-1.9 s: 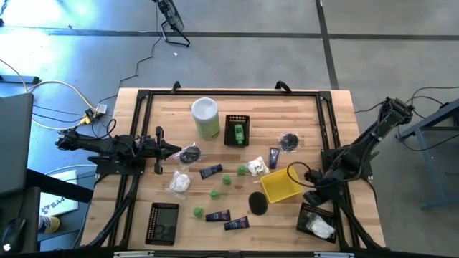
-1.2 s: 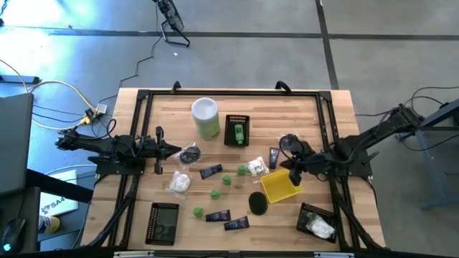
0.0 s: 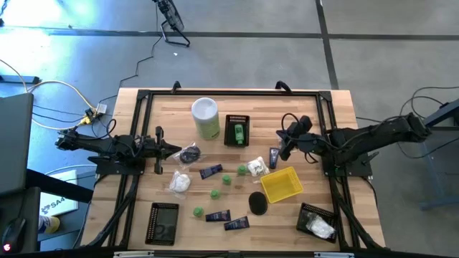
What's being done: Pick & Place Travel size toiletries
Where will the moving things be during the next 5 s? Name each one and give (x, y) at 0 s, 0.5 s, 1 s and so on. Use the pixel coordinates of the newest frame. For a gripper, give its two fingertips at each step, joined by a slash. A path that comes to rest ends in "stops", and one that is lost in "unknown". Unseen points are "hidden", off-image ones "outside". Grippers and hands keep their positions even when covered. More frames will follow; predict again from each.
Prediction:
robot's right gripper: (277, 132)/(277, 132) (277, 128)/(277, 128) (275, 133)/(275, 133) (285, 137)/(286, 137) (284, 140)/(287, 139) (286, 142)/(288, 141) (290, 143)/(290, 143) (285, 144)/(285, 144) (279, 135)/(279, 135) (274, 133)/(274, 133) (270, 144)/(270, 144)

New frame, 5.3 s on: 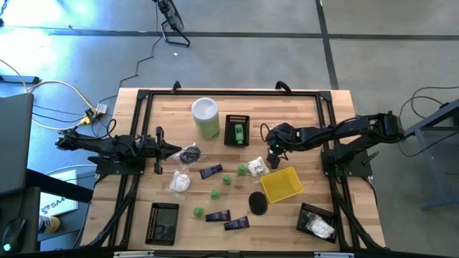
robot's right gripper: (270, 145)/(270, 145) (270, 144)/(273, 138) (270, 142)/(273, 136) (271, 142)/(273, 136) (271, 141)/(273, 137) (273, 139)/(273, 138) (271, 138)/(271, 138) (270, 137)/(271, 136) (272, 138)/(278, 132) (273, 140)/(278, 134) (273, 140)/(276, 136)

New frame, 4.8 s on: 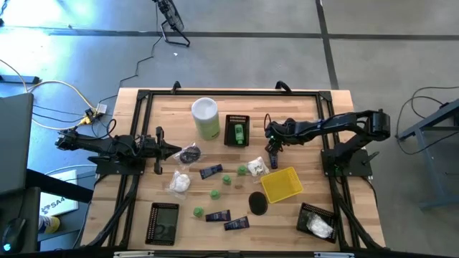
black round item in clear plastic bag: hidden hidden (280, 130) (272, 127) (264, 125) (255, 123) (253, 128) (251, 134) (246, 139) (245, 143) (246, 147)
robot's left gripper: (182, 150)/(182, 150) (182, 150)/(182, 150) (182, 150)/(182, 150) (182, 150)/(182, 150) (182, 150)/(182, 150) (181, 147)/(181, 151) (180, 144)/(179, 155) (175, 138)/(174, 149) (187, 140)/(187, 151) (203, 136)/(202, 147) (224, 133)/(222, 144)
robot's right gripper: (273, 141)/(278, 135) (275, 138)/(275, 137) (273, 134)/(273, 134) (271, 128)/(271, 128) (267, 123)/(267, 123) (256, 131)/(256, 131) (254, 138)/(254, 138) (258, 145)/(258, 145) (251, 149)/(251, 149) (253, 151)/(253, 151) (254, 154)/(254, 154)

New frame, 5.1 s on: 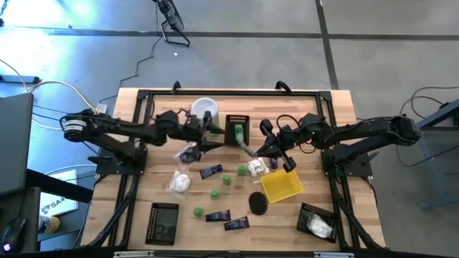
black round item in clear plastic bag: (246, 148) (246, 150) (246, 150) (239, 148) (237, 147) (237, 146) (237, 146) (238, 146) (237, 148) (236, 150) (232, 150)
robot's left gripper: (228, 134)/(225, 145) (241, 136)/(237, 146) (242, 142)/(237, 152) (242, 144)/(237, 154) (242, 144)/(237, 154) (241, 147)/(238, 151) (240, 149)/(239, 150) (240, 149)/(239, 150) (238, 151)/(237, 152) (235, 155)/(234, 156) (229, 153)/(229, 154)
robot's right gripper: (254, 155)/(254, 155) (256, 158)/(256, 158) (255, 157)/(255, 157) (246, 154)/(246, 154) (246, 154)/(246, 154) (245, 152)/(245, 152) (245, 152)/(245, 152) (245, 151)/(243, 145) (258, 146)/(252, 138) stops

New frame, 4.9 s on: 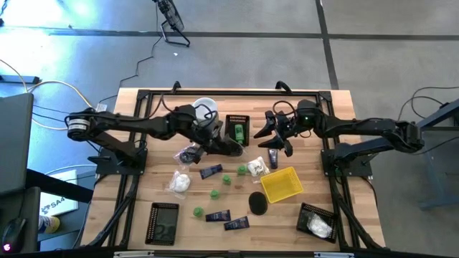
black round item in clear plastic bag: (233, 149) (225, 155) (209, 168) (192, 183) (176, 204) (166, 213) (162, 214) (160, 218) (161, 224) (164, 232) (164, 232)
robot's left gripper: (231, 152)/(230, 153) (226, 156)/(225, 158) (207, 173)/(207, 174) (188, 189)/(188, 190) (172, 209)/(172, 210) (157, 221)/(158, 221) (156, 221)/(158, 222) (155, 221)/(158, 222) (155, 228)/(158, 229) (160, 224)/(162, 226) (177, 206)/(178, 209)

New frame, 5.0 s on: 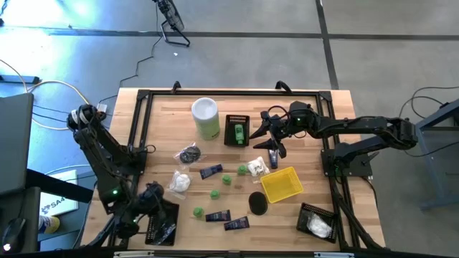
robot's left gripper: (178, 205)/(179, 208) (200, 181)/(201, 184) (210, 161)/(212, 165) (215, 144)/(216, 148) (221, 140)/(222, 143) (212, 144)/(212, 148) (195, 145)/(194, 150) (179, 142)/(178, 147) stops
robot's right gripper: (253, 146)/(249, 138) (253, 146)/(249, 138) (253, 146)/(249, 138) (250, 136)/(248, 127) (251, 128)/(251, 120) (251, 127)/(250, 120) (249, 138)/(247, 130) (249, 142)/(247, 134) (247, 151)/(246, 142) (246, 155)/(246, 146) (243, 166)/(243, 158)

